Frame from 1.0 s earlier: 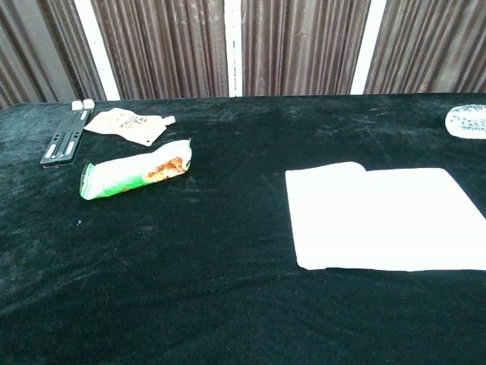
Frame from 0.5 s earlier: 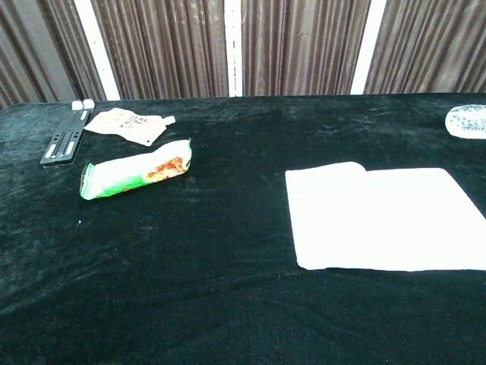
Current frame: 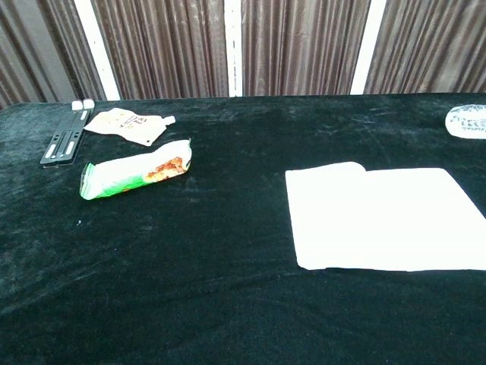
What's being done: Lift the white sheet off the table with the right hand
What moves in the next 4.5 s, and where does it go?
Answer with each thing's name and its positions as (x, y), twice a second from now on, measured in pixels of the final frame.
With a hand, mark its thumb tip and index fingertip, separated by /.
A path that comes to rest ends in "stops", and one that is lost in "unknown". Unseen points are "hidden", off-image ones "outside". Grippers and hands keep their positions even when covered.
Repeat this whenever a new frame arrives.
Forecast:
notebook with white pages: (386, 218) (386, 218) (386, 218) (386, 218) (386, 218) (399, 199) (422, 185) (432, 190) (438, 200) (441, 205)
white robot hand with orange fingertips: outside (418, 227)/(376, 136) (365, 256)/(342, 168) (341, 271)/(332, 188) (340, 272)/(336, 191) (346, 214)/(349, 148) (400, 187)/(399, 112) outside outside outside

